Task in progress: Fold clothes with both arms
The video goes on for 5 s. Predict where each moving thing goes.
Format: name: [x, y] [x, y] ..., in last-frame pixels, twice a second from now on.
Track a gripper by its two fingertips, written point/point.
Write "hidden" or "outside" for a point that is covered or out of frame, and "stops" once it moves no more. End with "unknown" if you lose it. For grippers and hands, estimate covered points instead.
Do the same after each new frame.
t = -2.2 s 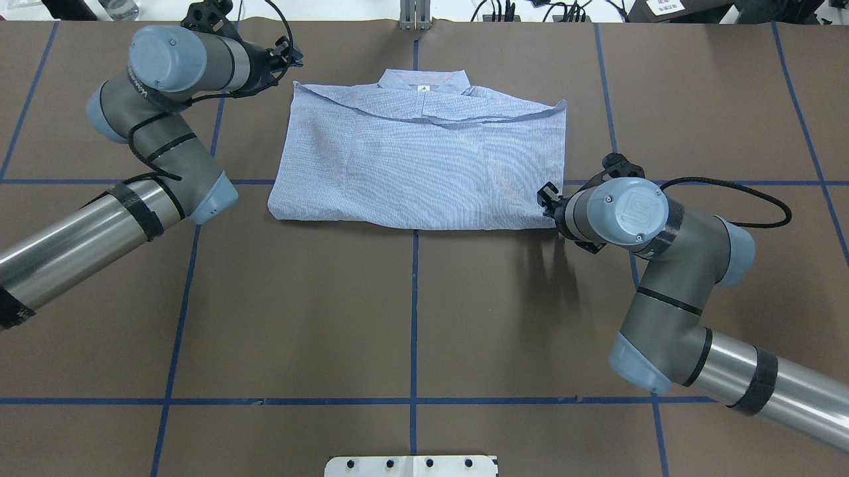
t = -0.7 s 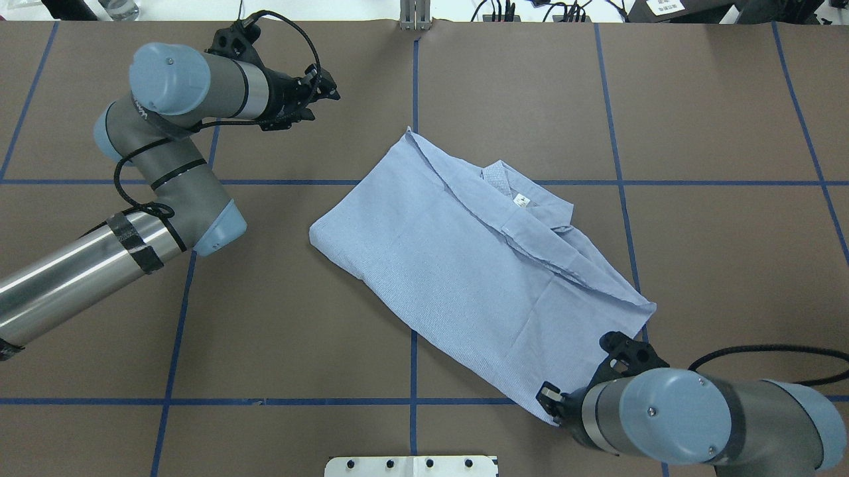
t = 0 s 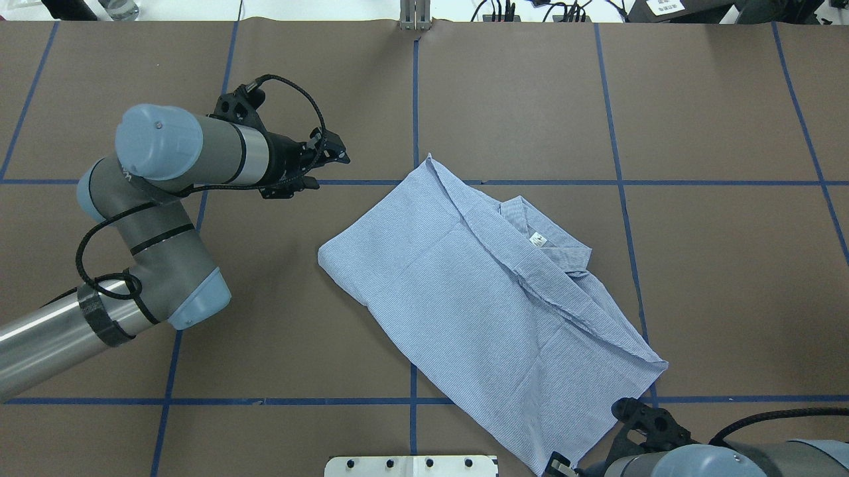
light blue striped shirt: [492, 314] [492, 314] [492, 314] [493, 314] [477, 304] [434, 260] [417, 234] stops
robot's left gripper: [320, 182]/[346, 160] [323, 249]/[351, 224] [325, 274]/[352, 251] [334, 266]/[342, 258] [333, 246]/[334, 245] [336, 143]/[337, 142] [345, 93]/[348, 91] [317, 107]/[343, 89] [298, 125]/[324, 106] stops
robot's right gripper: outside [560, 382]/[611, 424] [548, 356]/[594, 398] [547, 353]/[593, 396] [547, 352]/[594, 394] [546, 352]/[592, 394] [522, 346]/[566, 387] [492, 335]/[534, 372] [473, 342]/[518, 371] [482, 324]/[509, 365] [486, 331]/[503, 365]

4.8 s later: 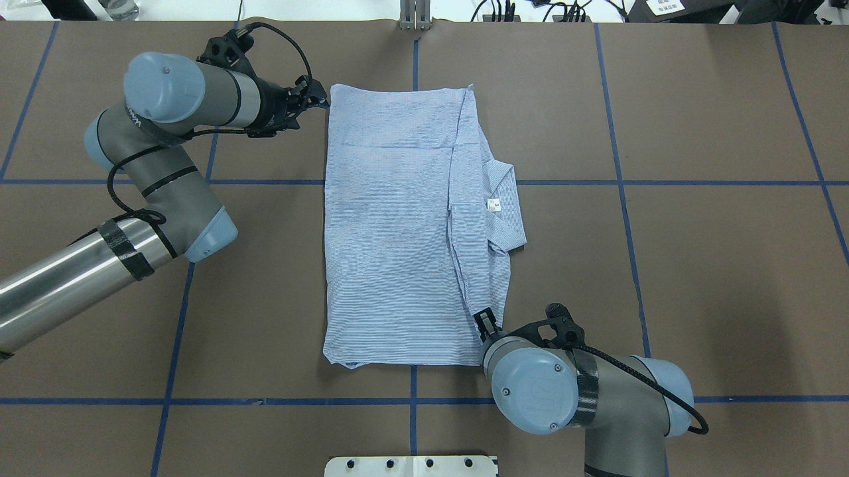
light blue striped shirt: [414, 228] [414, 228] [414, 228] [414, 228] [414, 228] [414, 228] [415, 229] [415, 229] [415, 229] [411, 237] [408, 245]
robot's left gripper: [299, 124]/[326, 105] [300, 123]/[327, 104] [299, 123]/[326, 104] [299, 123]/[326, 104] [299, 123]/[326, 104] [298, 129]/[325, 108] [300, 219]/[323, 195] [319, 319]/[339, 298] [332, 348]/[344, 335] [336, 360]/[336, 359] [337, 364]/[338, 364]
robot's right gripper: [486, 328]/[504, 364] [484, 333]/[500, 366] [478, 331]/[494, 364] [478, 336]/[493, 366] [483, 351]/[484, 353] [483, 347]/[484, 349] [489, 347]/[490, 349] [489, 347]/[491, 349] [488, 346]/[489, 348] [487, 346]/[488, 348] [495, 344]/[496, 346]

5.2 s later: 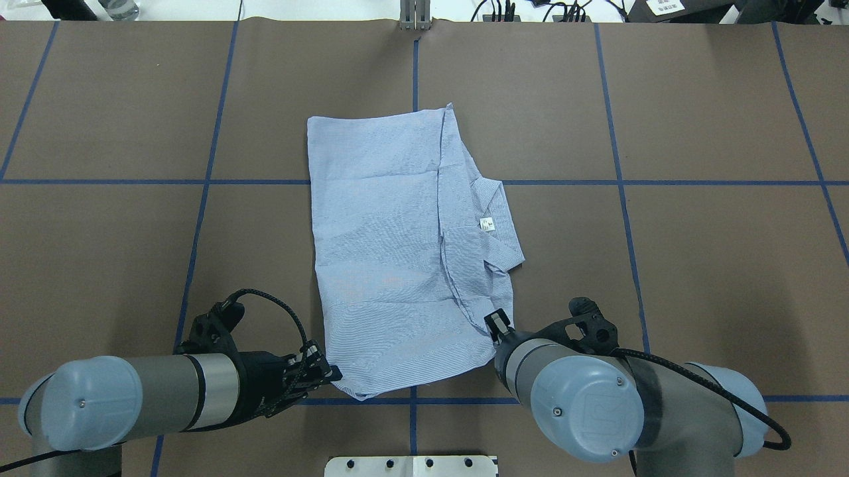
light blue striped shirt: [406, 249] [402, 239] [402, 212] [399, 193] [395, 181] [394, 173] [391, 168] [390, 164] stops
robot's left gripper: [339, 371]/[339, 371] [342, 326]/[343, 325] [336, 227]/[337, 227] [322, 167]/[322, 167] [311, 128]/[311, 128] [309, 113]/[309, 113] [309, 106]/[309, 106] [309, 102]/[315, 95] [289, 86]/[310, 60] [273, 83]/[293, 58] [277, 81]/[280, 78]
robot's right gripper: [500, 344]/[501, 346] [499, 312]/[500, 315] [492, 220]/[493, 223] [474, 148]/[475, 150] [456, 99]/[457, 102] [446, 93]/[446, 95] [447, 95]/[448, 97] [447, 94]/[453, 104] [438, 56]/[461, 92] [457, 45]/[488, 83] [450, 65]/[485, 101]

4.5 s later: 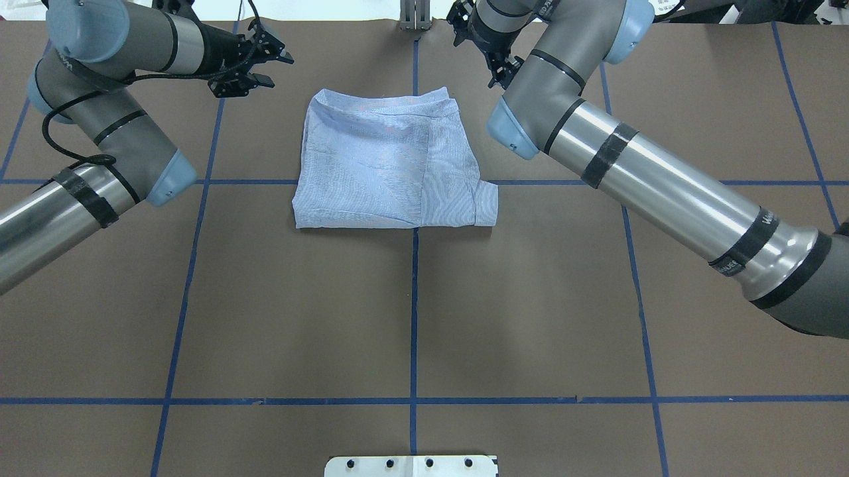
robot's left gripper: [272, 83]/[292, 59] [279, 81]/[280, 80] [327, 104]/[327, 104] [354, 113]/[354, 112] [347, 110]/[348, 110] [340, 84]/[340, 84] [363, 69]/[363, 69] [328, 92]/[329, 92] [178, 111]/[201, 105] outside/[26, 132] outside
robot's right gripper: [459, 47]/[490, 84] [450, 67]/[484, 103] [493, 69]/[528, 105] [525, 63]/[561, 100] [538, 72]/[573, 108] [539, 76]/[574, 111] [540, 75]/[576, 111] [577, 64]/[615, 99] [670, 62]/[715, 91] [791, 114]/outside outside

